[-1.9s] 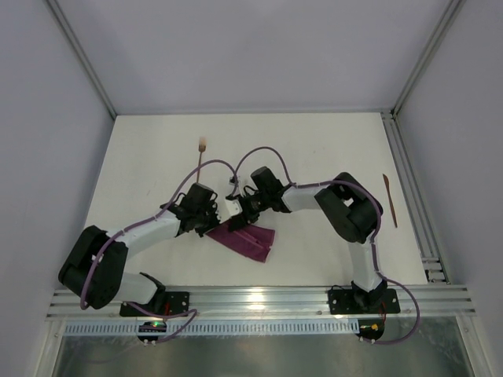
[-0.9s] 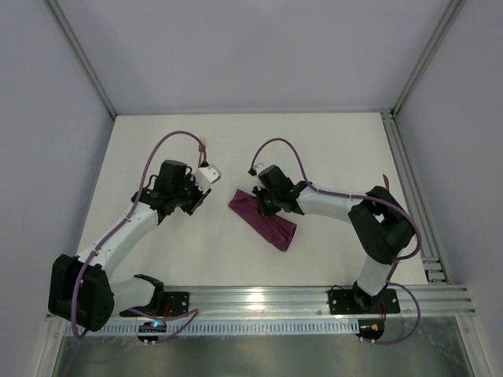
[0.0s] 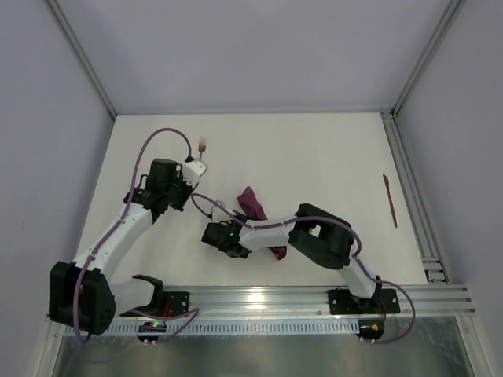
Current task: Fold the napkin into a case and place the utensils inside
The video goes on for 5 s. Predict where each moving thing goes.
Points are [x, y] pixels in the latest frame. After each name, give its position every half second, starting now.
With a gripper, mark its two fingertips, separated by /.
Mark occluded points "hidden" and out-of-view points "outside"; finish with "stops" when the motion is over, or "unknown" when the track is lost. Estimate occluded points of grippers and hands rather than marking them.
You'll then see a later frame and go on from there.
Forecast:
purple cloth napkin: [263, 223] [273, 218] [285, 213] [282, 216] [278, 218] stops
copper knife: [390, 200] [390, 200] [390, 200] [390, 200] [390, 200] [390, 200] [390, 200] [390, 200] [390, 200] [390, 200] [378, 195]
robot's left gripper: [184, 196]/[187, 198] [180, 191]/[183, 193] [179, 189]/[182, 191] [178, 189]/[181, 191] [183, 188]/[185, 189] [237, 181]/[239, 183] [266, 183]/[270, 188] [259, 199]/[260, 200] [255, 197]/[259, 200] [254, 168]/[262, 174] [216, 169]/[224, 174]
robot's right gripper: [257, 219]/[257, 219] [272, 210]/[272, 210] [297, 195]/[297, 195] [269, 214]/[273, 208] [240, 227]/[252, 216] [273, 240]/[274, 240] [272, 242]/[272, 242] [283, 222]/[284, 222] [304, 203]/[317, 206] [385, 184]/[400, 197] [386, 205]/[396, 212]

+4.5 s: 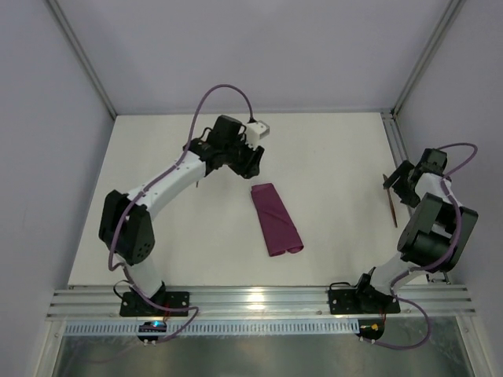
copper knife: [390, 200] [377, 195] [364, 189] [340, 174] [278, 145] [248, 148] [241, 162] [230, 199] [230, 206] [243, 217] [264, 230]
robot's left gripper: [251, 167]/[258, 173] [215, 168]/[223, 174] [212, 168]/[220, 173] [220, 175]/[227, 180] [237, 173]/[245, 185] [244, 172]/[245, 173] [230, 185]/[230, 185] [221, 220]/[221, 220] [223, 228]/[223, 228] [223, 224]/[224, 226] [218, 198]/[223, 208]
robot's right gripper: [384, 188]/[400, 200] [387, 205]/[396, 211] [379, 201]/[379, 201] [347, 180]/[347, 180] [270, 152]/[270, 152] [244, 153]/[244, 153] [252, 173]/[264, 165] [247, 207]/[246, 183] [252, 206]/[250, 194] [255, 213]/[255, 213] [269, 244]/[269, 244]

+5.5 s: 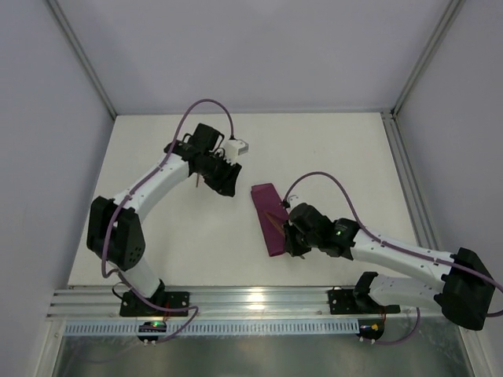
purple cloth napkin: [277, 220] [277, 220] [276, 219] [276, 219] [277, 219] [277, 219] [277, 219] [277, 219] [277, 218] [277, 212] [276, 210]
robot's left gripper: [227, 189]/[234, 195] [251, 188]/[258, 194] [258, 198]/[264, 203] [259, 210]/[263, 215] [257, 212]/[262, 217] [258, 217]/[261, 221] [256, 214]/[259, 219] stops
robot's right gripper: [284, 249]/[284, 249] [282, 256]/[282, 256] [274, 254]/[274, 254] [273, 251]/[274, 252] [274, 248]/[276, 249] [275, 244]/[275, 244] [274, 245]/[274, 245] [270, 249]/[270, 249] [275, 246]/[275, 246] [271, 238]/[272, 238] [271, 231]/[279, 235]

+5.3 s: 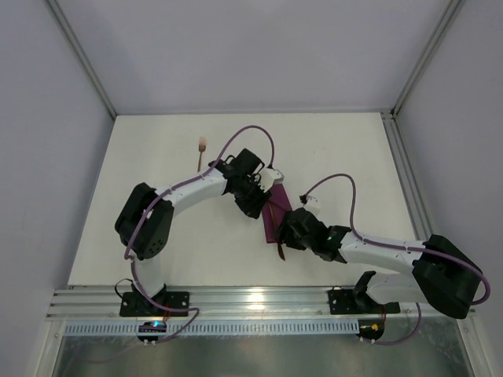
purple cloth napkin: [276, 209] [276, 209] [277, 209] [277, 209] [277, 209] [275, 207] [272, 201] [270, 196] [270, 192] [271, 186] [271, 182]
copper knife: [277, 232] [277, 232] [279, 232] [278, 231] [277, 228] [275, 224] [271, 216] [270, 209] [268, 204] [266, 197] [265, 193]
robot's right gripper: [274, 235]/[285, 239] [273, 246]/[284, 244] [277, 258]/[287, 256] [278, 256]/[281, 256] [278, 255]/[281, 255] [275, 244]/[277, 244] [272, 236]/[274, 235] [270, 231]/[272, 230] [269, 221]/[271, 221] [265, 216]/[267, 216] [264, 210]/[266, 211]

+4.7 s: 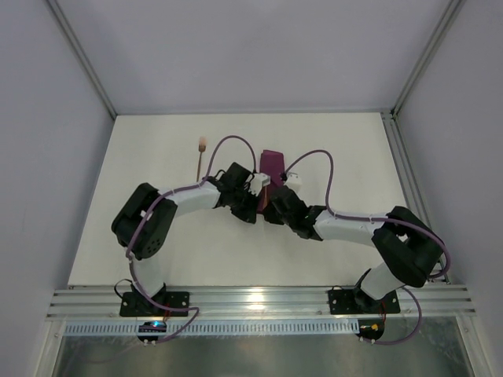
copper knife: [266, 194] [265, 192] [265, 191] [265, 190] [266, 189] [266, 186] [266, 183] stops
robot's left gripper: [254, 221]/[255, 222] [247, 207]/[249, 214] [250, 205]/[251, 214] [255, 203]/[256, 206] [255, 208]/[255, 208] [258, 210]/[258, 210] [257, 211]/[257, 211] [256, 210]/[257, 217] [210, 157]/[222, 164] [192, 166]/[204, 169] [199, 167]/[200, 167]
robot's right gripper: [264, 212]/[266, 212] [264, 209]/[266, 209] [264, 208]/[266, 208] [266, 208]/[268, 209] [263, 206]/[265, 207] [263, 200]/[264, 201] [262, 198]/[264, 199] [261, 191]/[270, 194] [269, 180]/[279, 182] [276, 182]/[286, 183] [280, 183]/[290, 184]

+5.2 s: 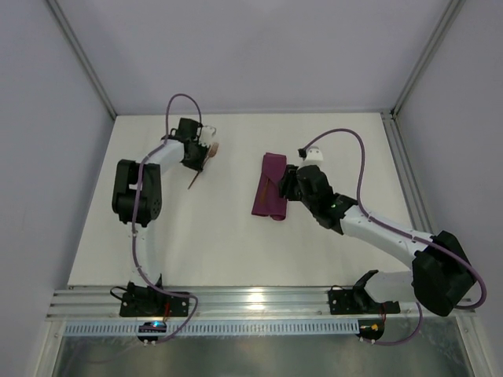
copper fork: [203, 166] [208, 193] [221, 227] [224, 238] [223, 236] [230, 229] [255, 215] [276, 205] [279, 203] [274, 198] [272, 195]
robot's left gripper: [202, 170]/[202, 170] [202, 198]/[202, 198] [213, 225]/[213, 225] [219, 237]/[219, 237] [221, 238]/[221, 238] [224, 232]/[224, 232] [239, 209]/[240, 211] [243, 211]/[244, 213] [251, 210]/[254, 214] [253, 211]/[254, 212] [253, 207]/[258, 215]
robot's right gripper: [278, 183]/[288, 183] [259, 178]/[267, 170] [256, 229]/[260, 217] [243, 245]/[248, 230] [234, 241]/[240, 230] [237, 238]/[237, 238] [261, 223]/[261, 223] [283, 217]/[283, 217] [280, 210]/[280, 210] [275, 205]/[275, 205] [272, 202]/[272, 202]

